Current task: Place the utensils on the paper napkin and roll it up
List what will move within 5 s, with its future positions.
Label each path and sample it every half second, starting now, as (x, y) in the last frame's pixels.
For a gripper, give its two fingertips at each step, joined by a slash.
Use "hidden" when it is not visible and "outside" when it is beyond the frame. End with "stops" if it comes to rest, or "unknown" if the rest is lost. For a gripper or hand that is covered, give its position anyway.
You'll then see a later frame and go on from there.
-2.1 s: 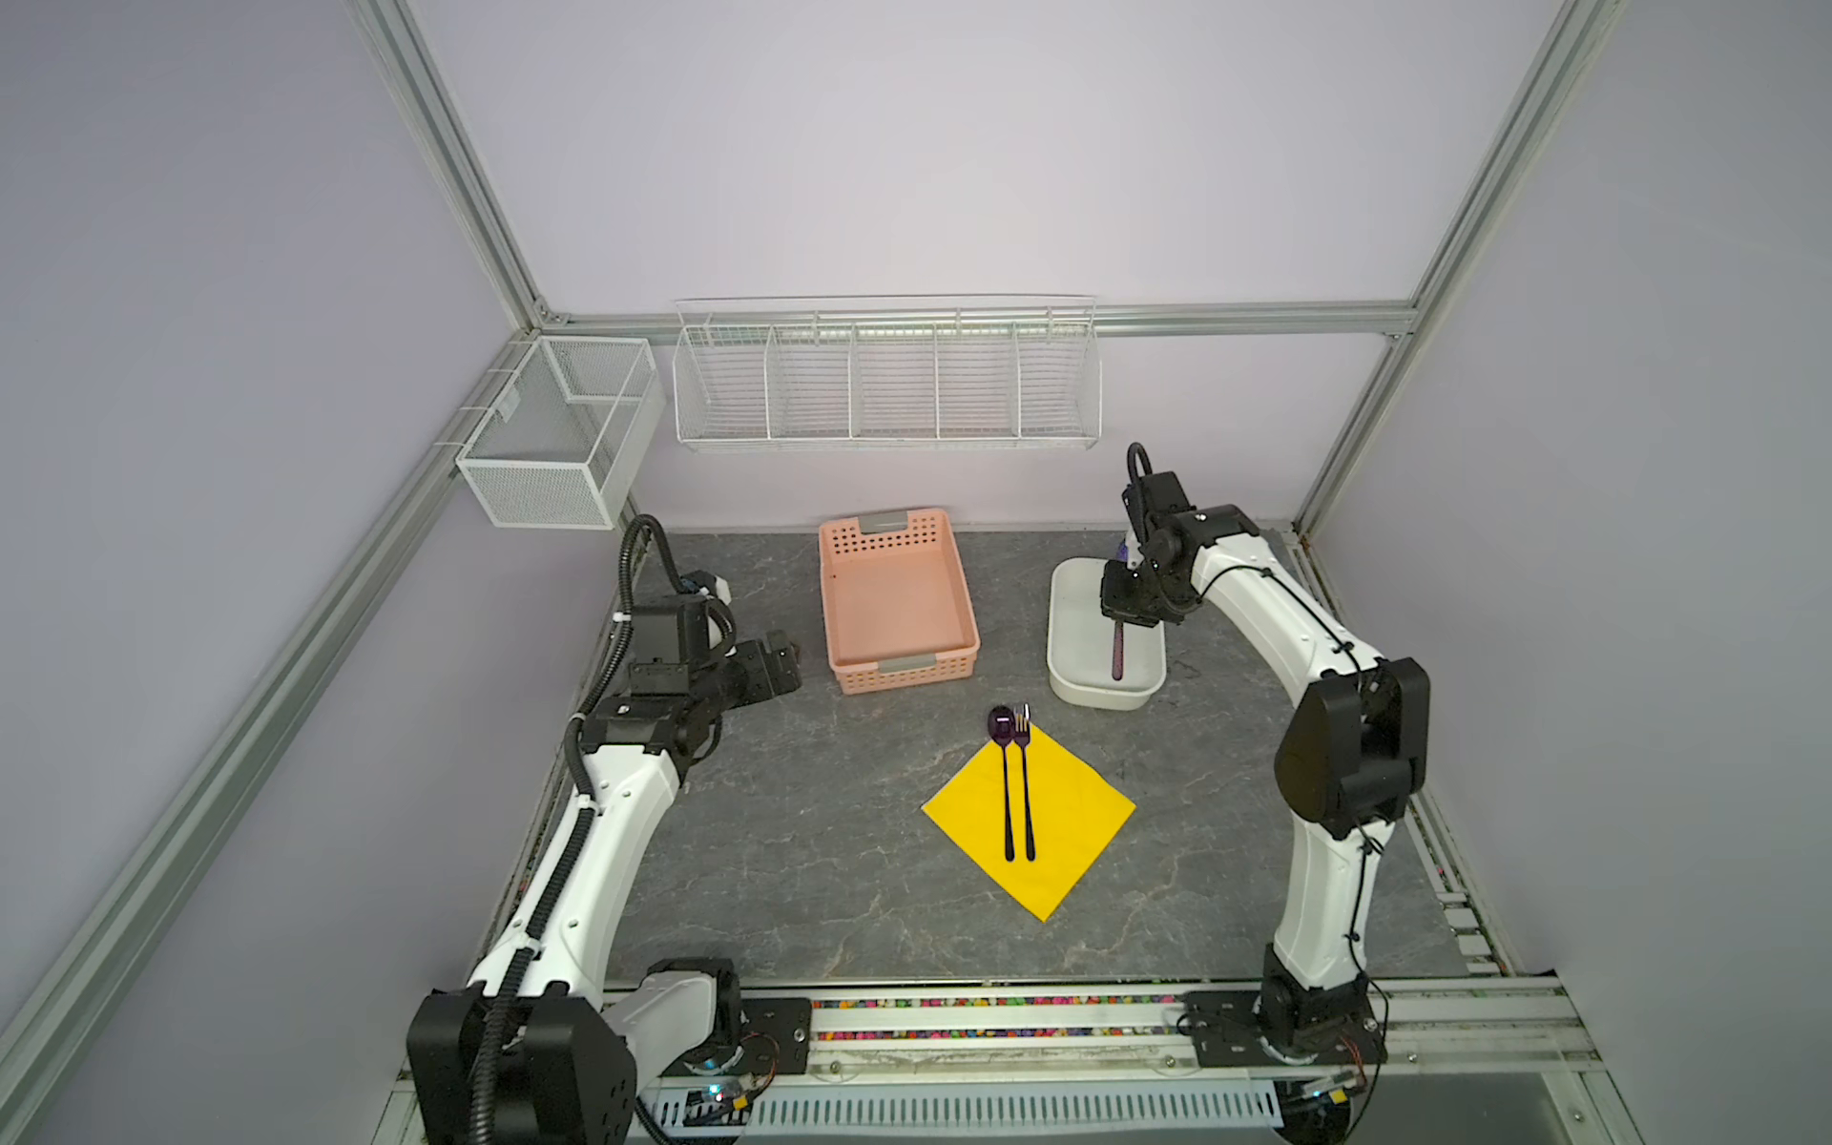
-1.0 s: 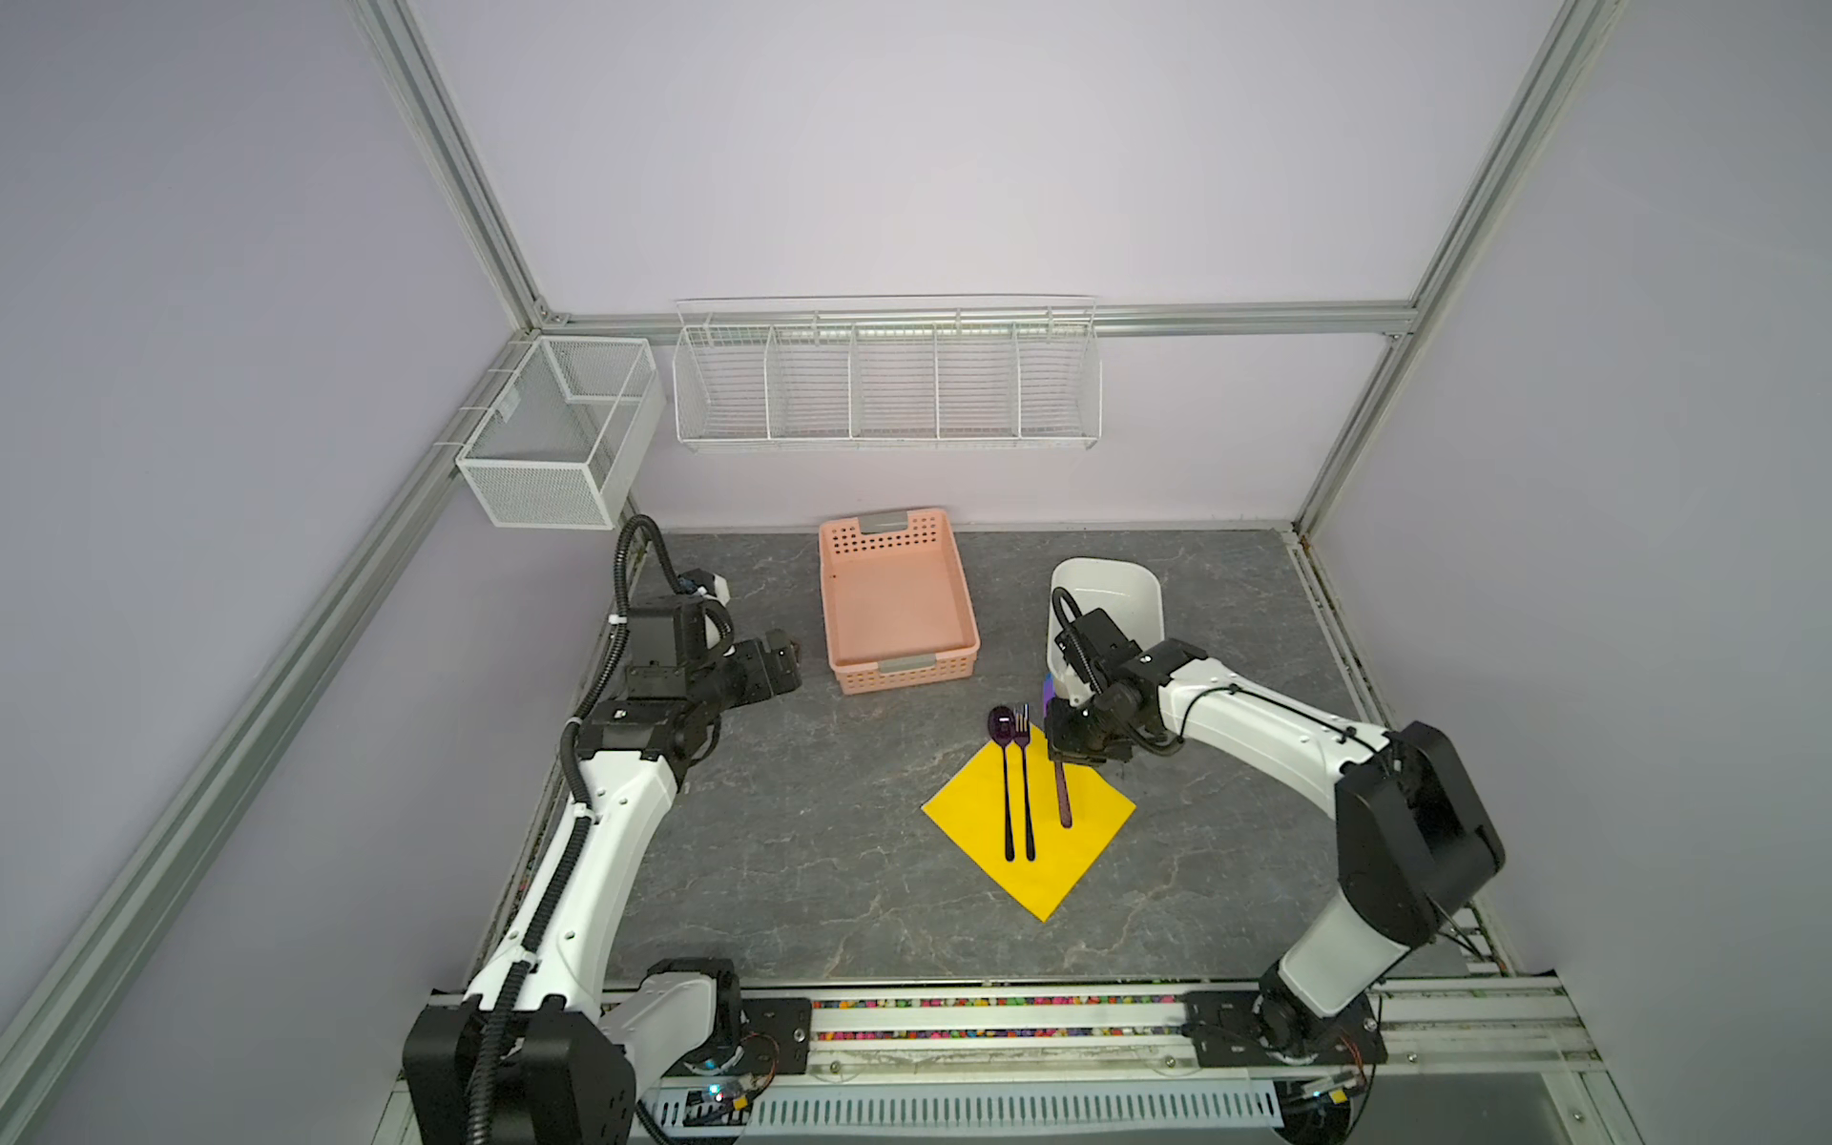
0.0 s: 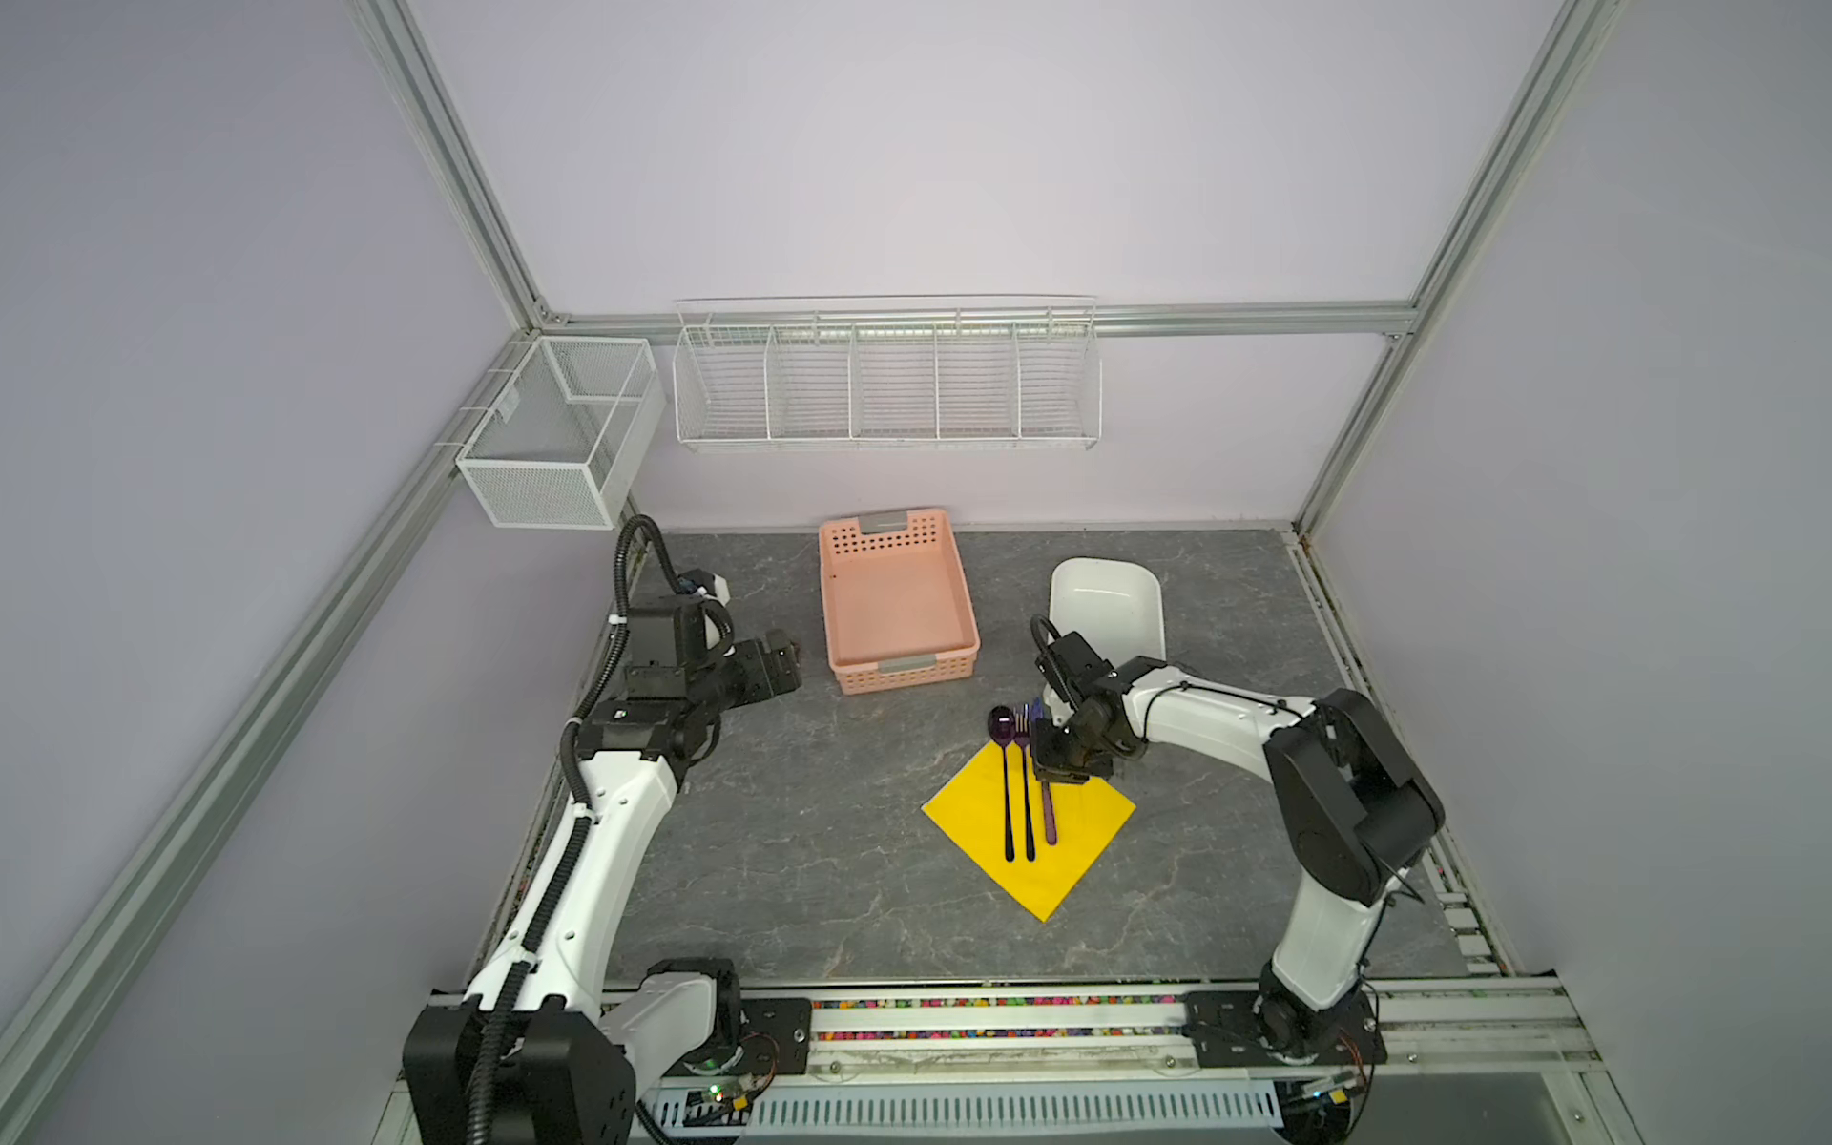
robot's left gripper: (729, 664)/(797, 646) (729, 664)/(797, 646) (729, 664)/(797, 646) (729, 664)/(797, 646) (729, 664)/(797, 646) (729, 664)/(797, 646) (728, 664)/(796, 646) (763, 664)/(827, 651) (865, 694)/(919, 685) (901, 723)/(955, 713) (899, 723)/(953, 714)
robot's right gripper: (1039, 776)/(1044, 777) (1038, 776)/(1045, 777) (1038, 776)/(1049, 778) (1040, 780)/(1051, 780) (1041, 781)/(1049, 782) (1037, 783)/(1045, 784) (1033, 783)/(1051, 785) (1030, 766)/(1062, 753) (1049, 909)/(1053, 860) (1045, 937)/(1040, 881) (1034, 913)/(1032, 872)

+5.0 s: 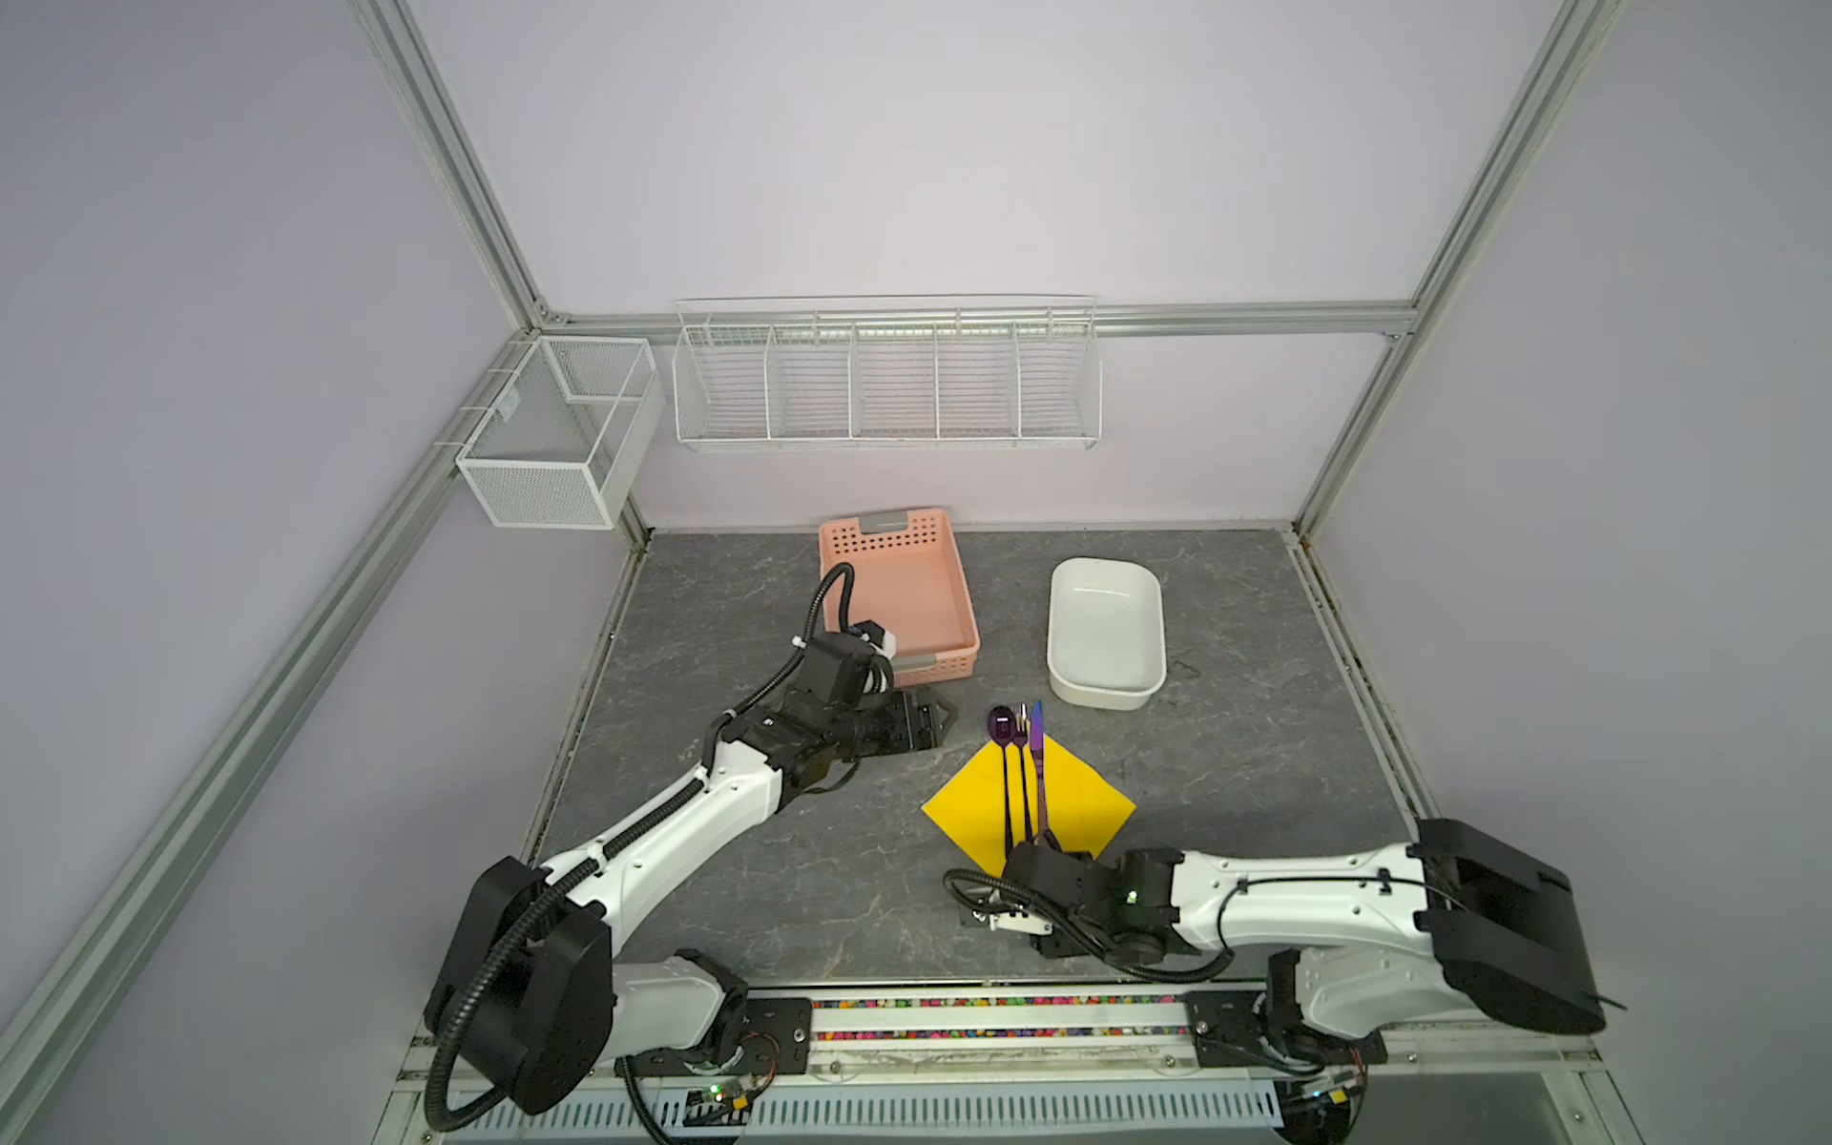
robot's left gripper: (899, 723)/(953, 714) (895, 731)/(950, 721) (903, 751)/(943, 746) (945, 828)/(957, 828) (979, 851)/(985, 852) (995, 866)/(997, 866) stops
robot's right gripper: (1034, 913)/(1032, 872) (1038, 900)/(1038, 887) (1039, 880)/(1039, 878) (1030, 849)/(1030, 846) (1029, 842)/(1029, 839) (1028, 831)/(1028, 828) (1024, 834)/(1026, 822) (1041, 808)/(1058, 790) (1036, 855)/(1043, 855) (1046, 852)/(1050, 852) (1057, 862)/(1060, 863)

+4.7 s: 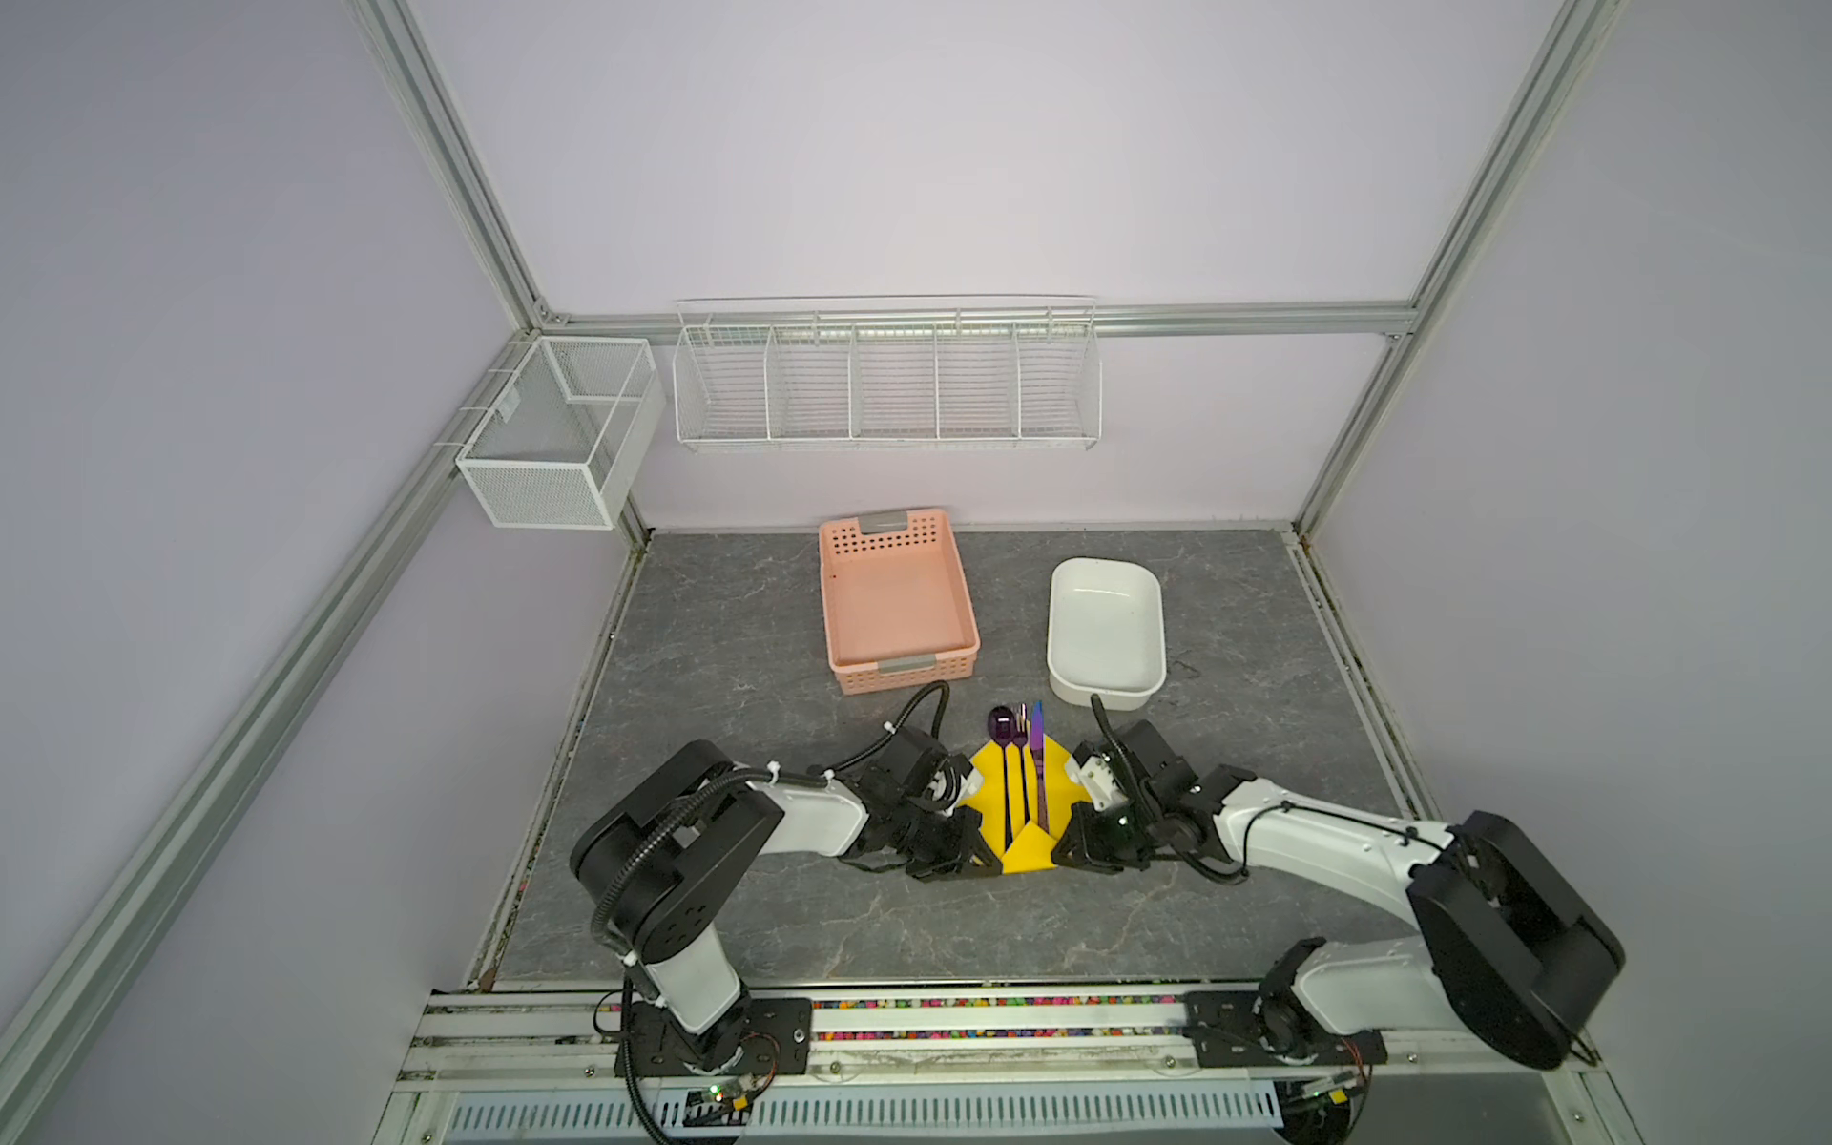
robot's left gripper: (997, 872)/(998, 872) (1007, 842)/(1008, 842) (1033, 832)/(1034, 831) stops
robot's right gripper: (1052, 858)/(1056, 859) (1059, 861)/(1062, 862) (1059, 862)/(1063, 863) (1062, 865)/(1065, 865) (1077, 865)/(1080, 865) (1090, 854)/(1097, 856) (1129, 789)/(1156, 806) (1110, 788)/(1131, 803) (1081, 802)/(1097, 816) (1095, 798)/(1109, 809) (1099, 792)/(1109, 800)

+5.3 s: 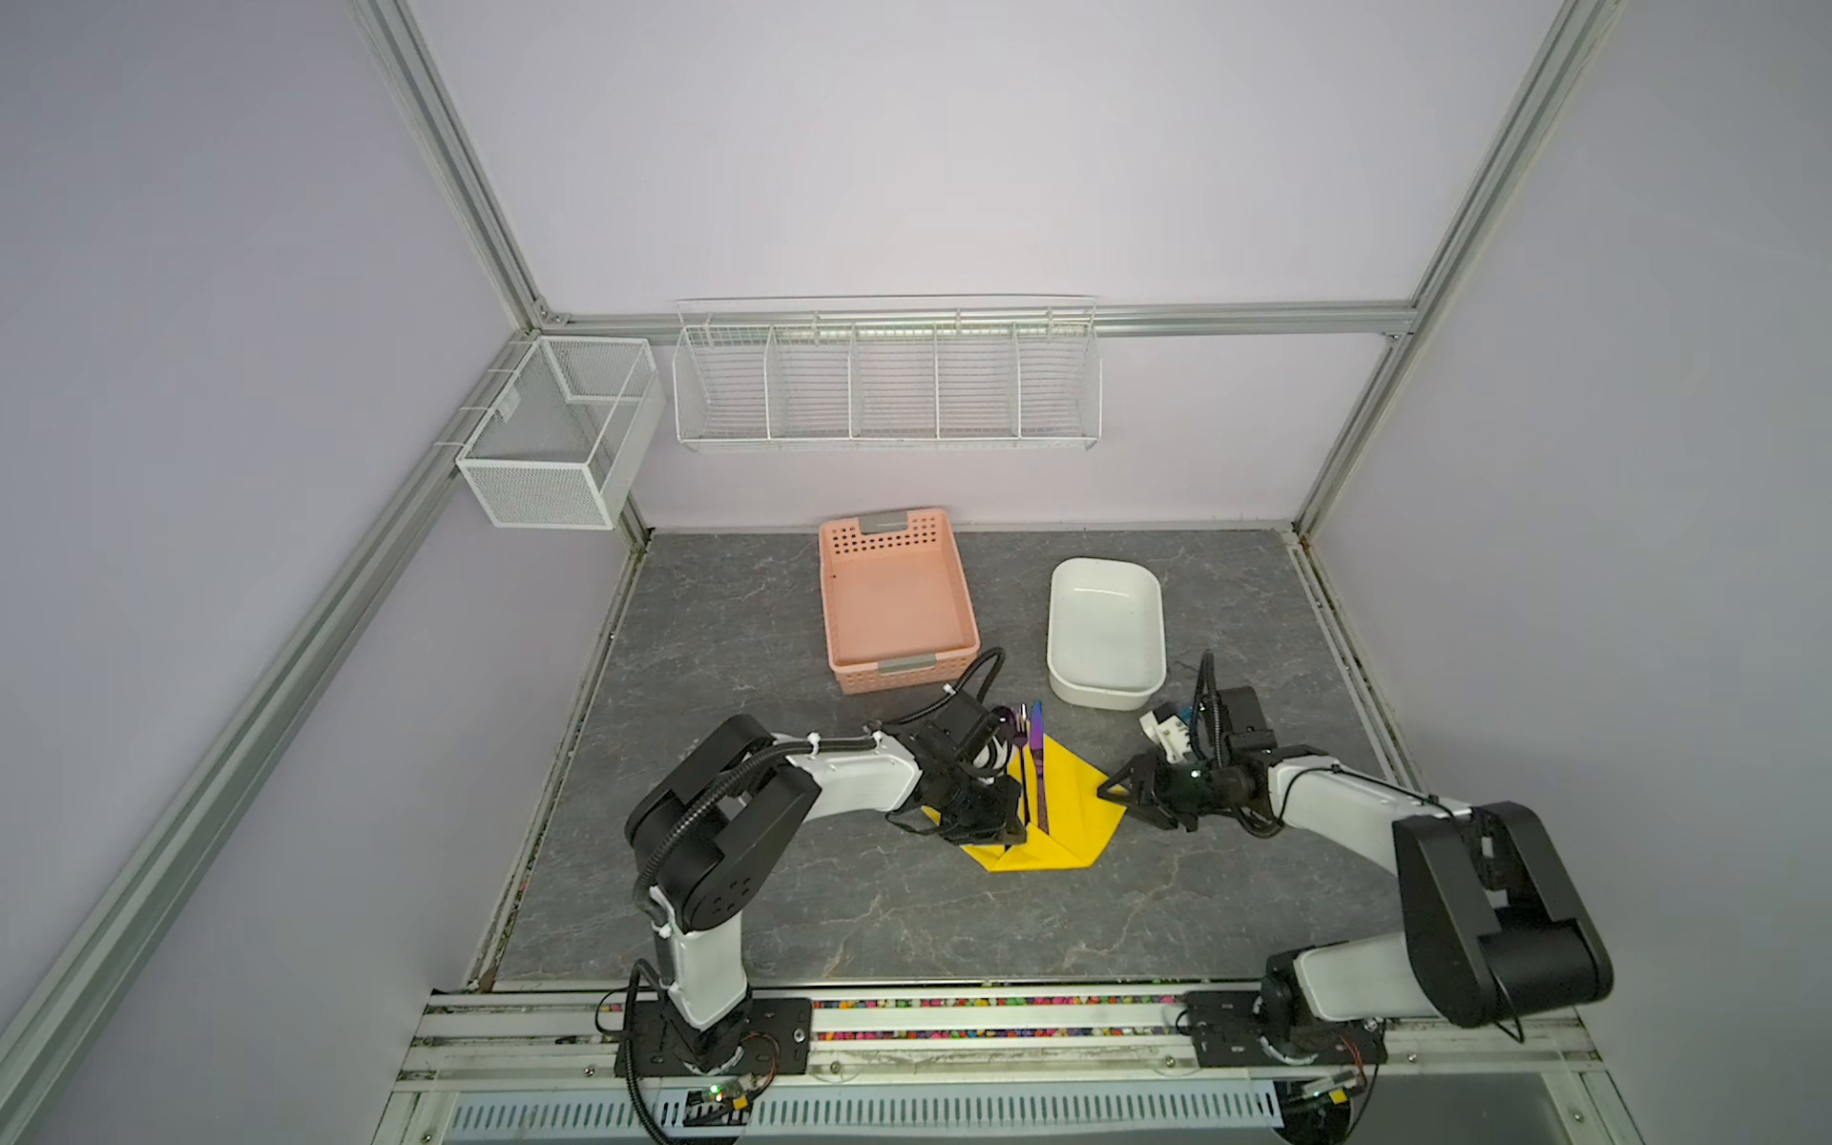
robot's right gripper: (1098, 793)/(1111, 803) (1111, 798)/(1114, 800) (1083, 793)/(1084, 794) (1049, 798)/(1051, 799) (1027, 792)/(1029, 793) (1024, 794)/(1026, 795) (1020, 798)/(1021, 798) (1011, 792)/(1013, 793) (1004, 795)/(1005, 796) (994, 801)/(995, 802) (988, 806)/(989, 807)

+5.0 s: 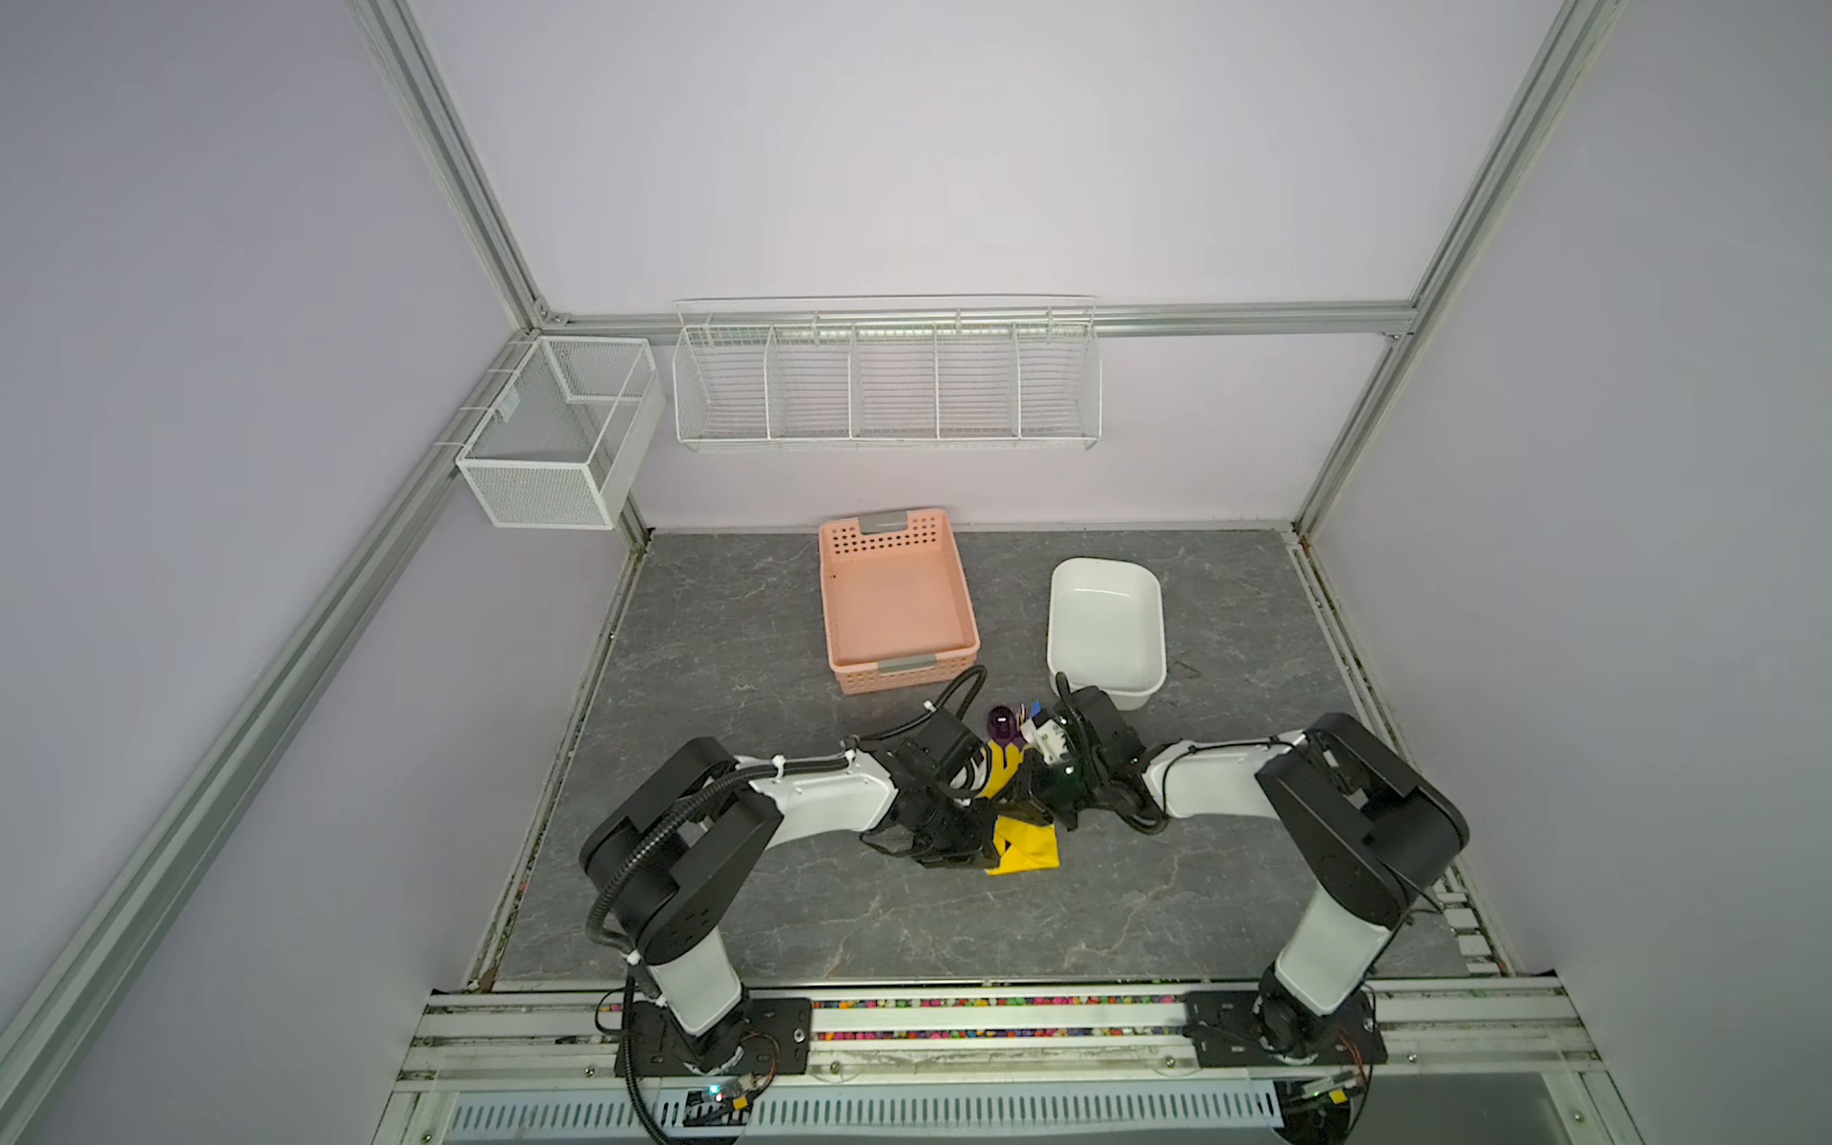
robot's left gripper: (995, 864)/(997, 864) (995, 864)/(997, 864) (968, 829)/(969, 829) (968, 797)/(970, 797) (969, 795)/(971, 795) (977, 801)/(978, 801) (978, 805)/(979, 805) (976, 809)/(977, 809) (976, 809)/(977, 809) (980, 805)/(982, 804) (1005, 802)/(1007, 802)
robot's right gripper: (988, 806)/(989, 807) (980, 805)/(984, 809) (974, 802)/(984, 809) (972, 801)/(984, 810) (977, 805)/(984, 810) (982, 810)/(983, 811) (981, 810)/(983, 811) (1008, 811)/(1012, 813) (1033, 853)/(1036, 854) stops

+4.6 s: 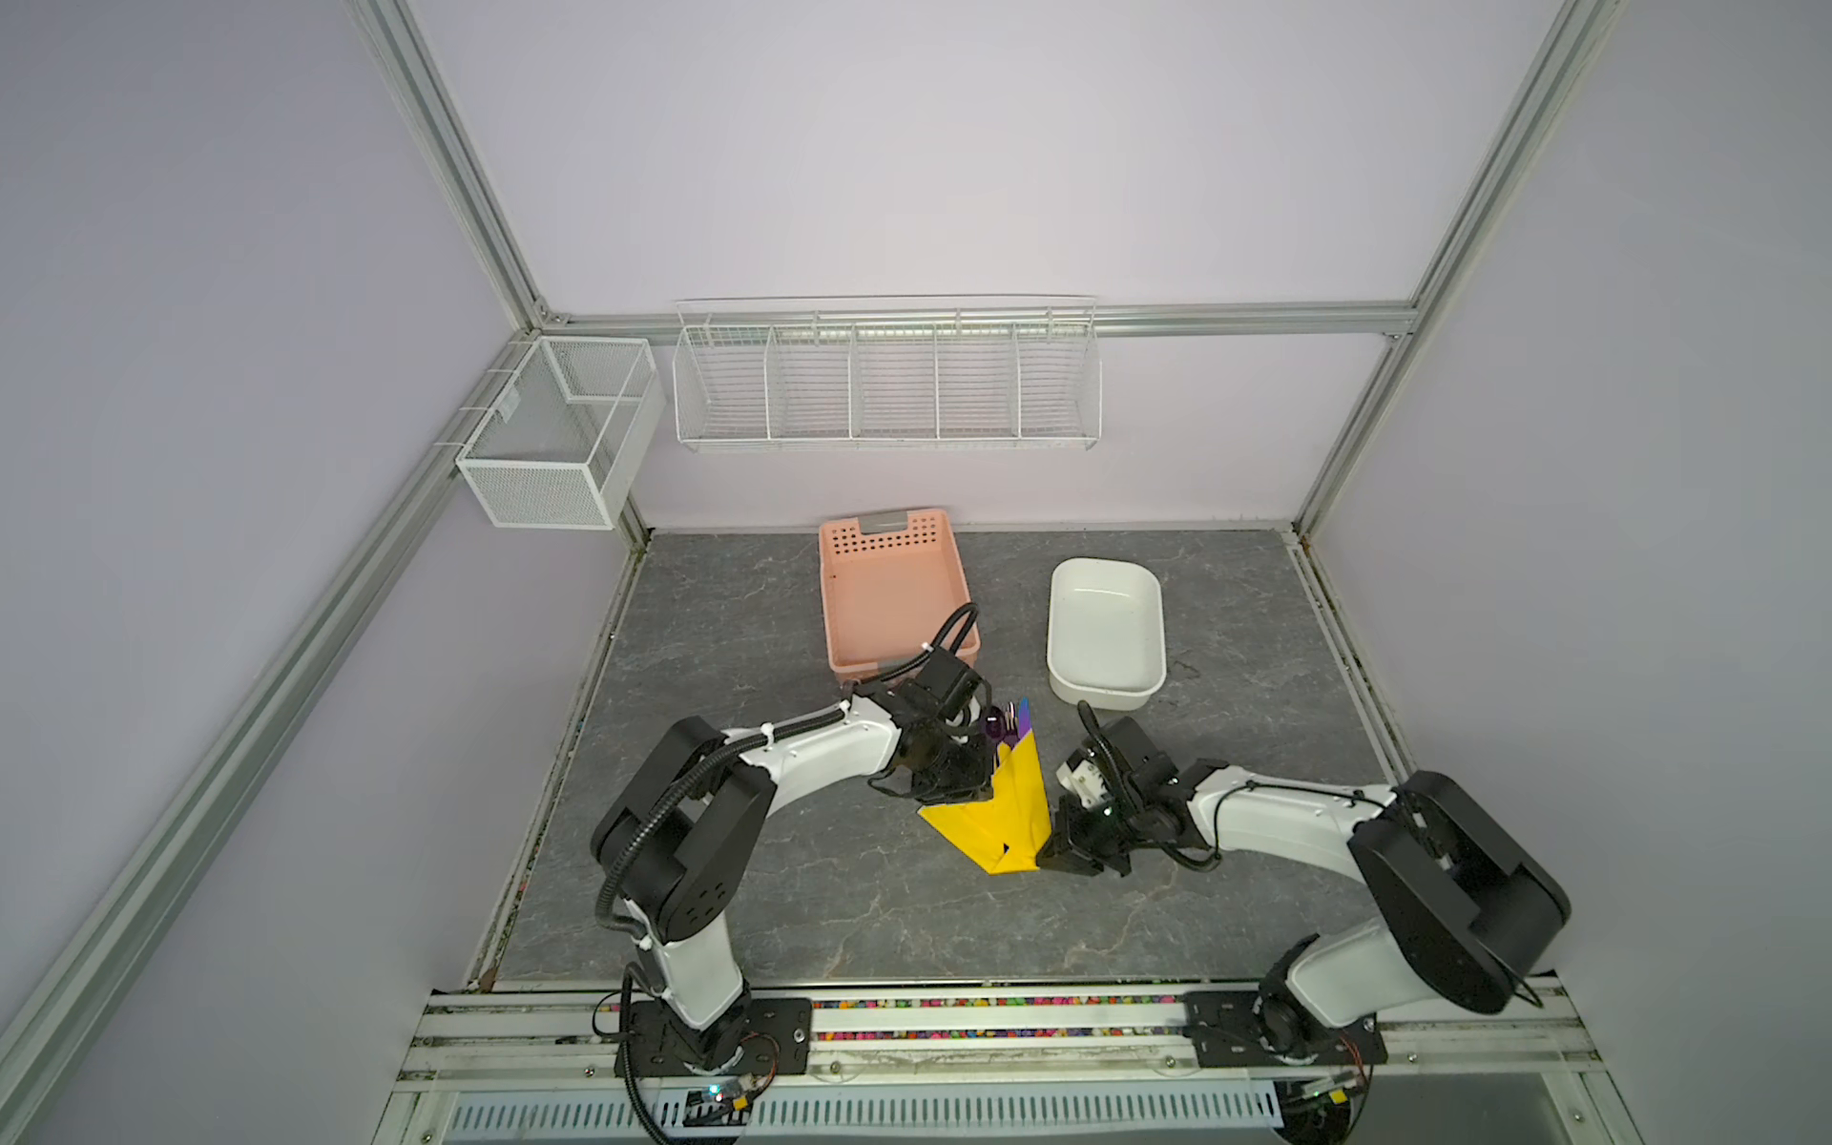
robot's right gripper: (1037, 862)/(1039, 863) (1037, 862)/(1039, 863) (1036, 847)/(1039, 849) (1024, 821)/(1027, 823) (1031, 814)/(1033, 816) (1042, 809)/(1044, 810) (1043, 810)/(1045, 810) (1000, 795)/(1002, 796) (993, 806)/(997, 808) (997, 805)/(1002, 807) (991, 788)/(996, 790)

